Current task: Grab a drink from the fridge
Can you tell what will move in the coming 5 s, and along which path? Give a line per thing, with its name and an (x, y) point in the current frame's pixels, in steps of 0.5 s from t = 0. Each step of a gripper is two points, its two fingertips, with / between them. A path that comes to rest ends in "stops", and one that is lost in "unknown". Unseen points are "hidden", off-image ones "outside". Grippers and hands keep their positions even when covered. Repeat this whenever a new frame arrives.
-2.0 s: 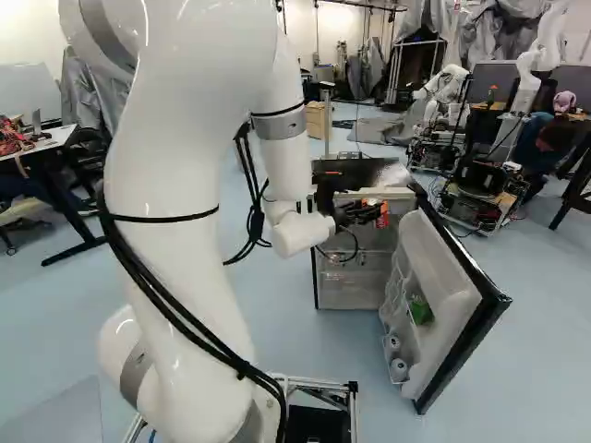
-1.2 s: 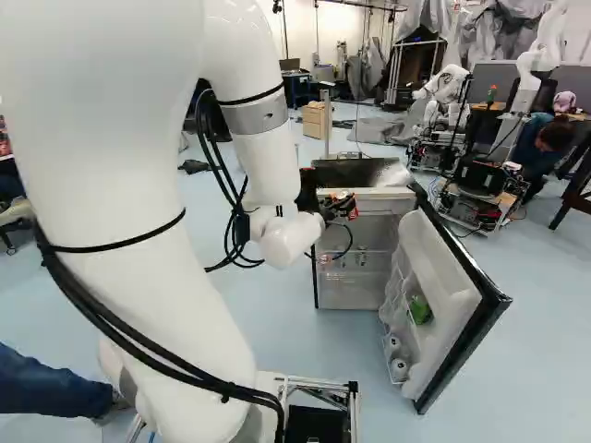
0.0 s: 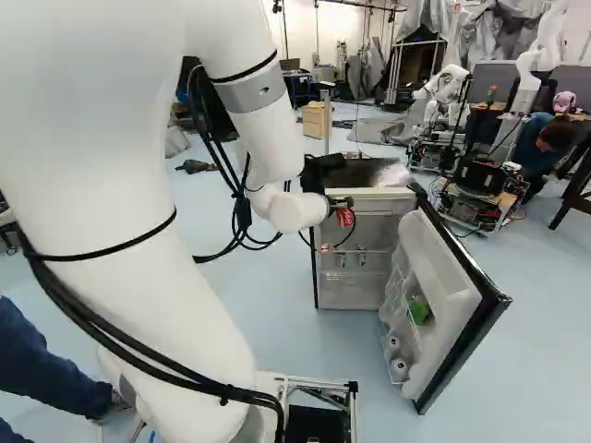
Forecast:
red soda can: (344, 213) (343, 201) (343, 188) (341, 174) (339, 171) (337, 169) (335, 168) (334, 171) (332, 173) stops
robot gripper: (333, 200)/(352, 202) (333, 189)/(351, 191) (331, 178)/(350, 180) (330, 165)/(349, 167) (328, 162)/(348, 163) (327, 161)/(346, 162) (325, 160)/(344, 162) (324, 162)/(343, 164) (323, 163)/(343, 165) (321, 164)/(344, 166) (315, 164)/(350, 167)

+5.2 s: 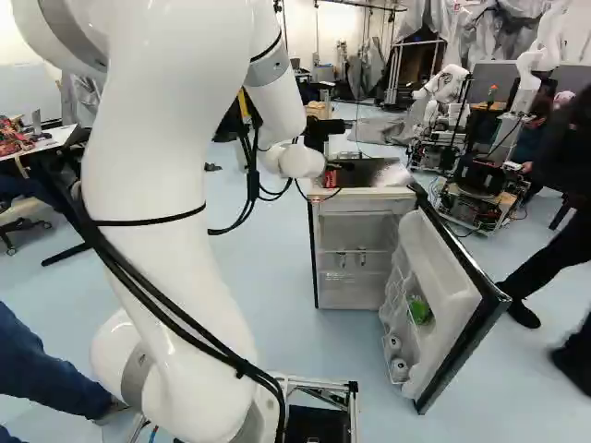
robot gripper: (312, 163)/(354, 167) (317, 166)/(359, 172) (333, 167)/(372, 178) (362, 171)/(394, 187) (384, 179)/(406, 202) (395, 187)/(409, 217) (404, 194)/(409, 228) (416, 197)/(422, 232) (431, 199)/(440, 234) (449, 199)/(460, 236) (457, 200)/(475, 239)

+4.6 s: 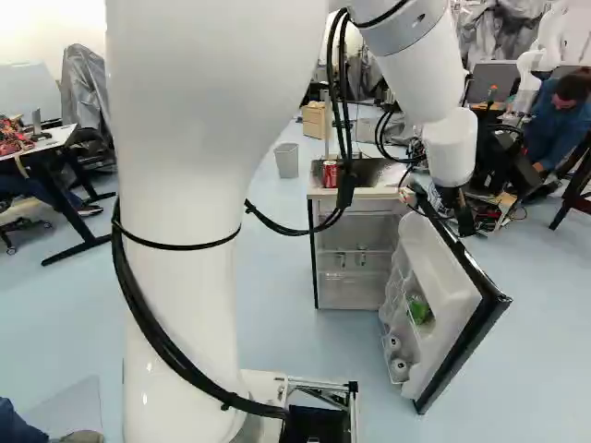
black mini fridge door: (438, 301) (438, 301) (438, 301) (438, 301) (438, 301) (437, 301) (436, 302) (433, 302) (424, 302) (415, 301) (404, 299)
robot gripper: (452, 199)/(464, 236) (458, 200)/(477, 239) (463, 202)/(488, 244) (464, 209)/(490, 254) (466, 215)/(491, 264) (464, 219)/(489, 270) (460, 222)/(485, 273) (454, 224)/(478, 275) (443, 224)/(465, 274) (430, 225)/(453, 273) (417, 224)/(436, 270)

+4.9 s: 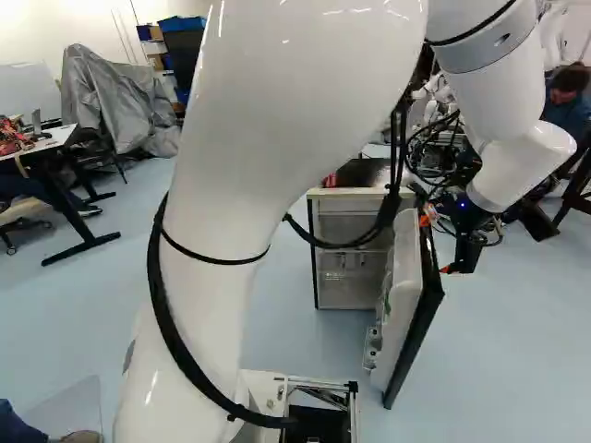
black mini fridge door: (406, 300) (396, 296) (387, 291) (381, 286) (376, 281) (373, 276) (369, 271) (365, 266) (364, 262) (363, 258) (363, 257)
robot gripper: (420, 224)/(440, 271) (403, 221)/(422, 265) (386, 217)/(405, 258) (370, 213)/(389, 252) (355, 209)/(374, 246) (341, 206)/(361, 242) (328, 204)/(349, 236) (313, 202)/(337, 230) (303, 199)/(327, 226) (295, 198)/(319, 224) (295, 207)/(321, 234)

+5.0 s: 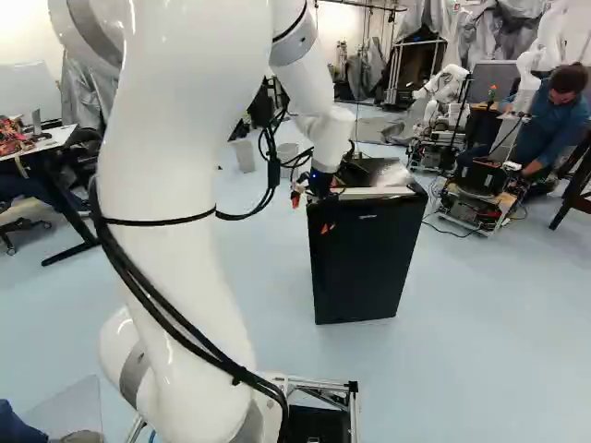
robot gripper: (295, 207)/(321, 234) (306, 220)/(340, 238) (317, 234)/(358, 243) (323, 238)/(365, 241) (328, 241)/(369, 239) (332, 243)/(372, 236) (333, 241)/(372, 232) (333, 238)/(372, 229) (333, 236)/(371, 227) stops

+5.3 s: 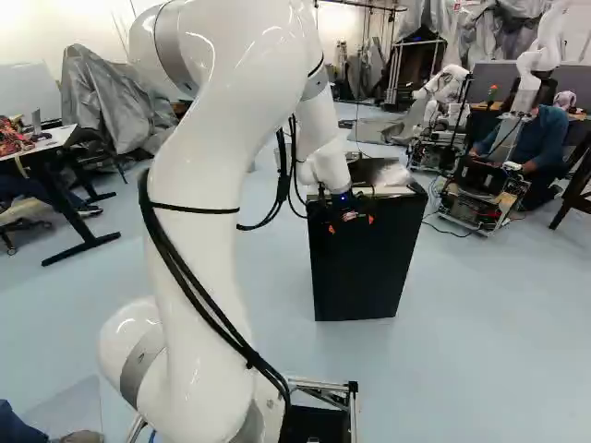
robot gripper: (333, 234)/(370, 224) (333, 231)/(370, 221) (332, 229)/(369, 220) (332, 229)/(369, 220) (331, 232)/(369, 224) (326, 231)/(366, 223) (321, 218)/(362, 215) (315, 198)/(356, 200) (310, 178)/(352, 182) (309, 165)/(350, 167) (307, 164)/(347, 167)

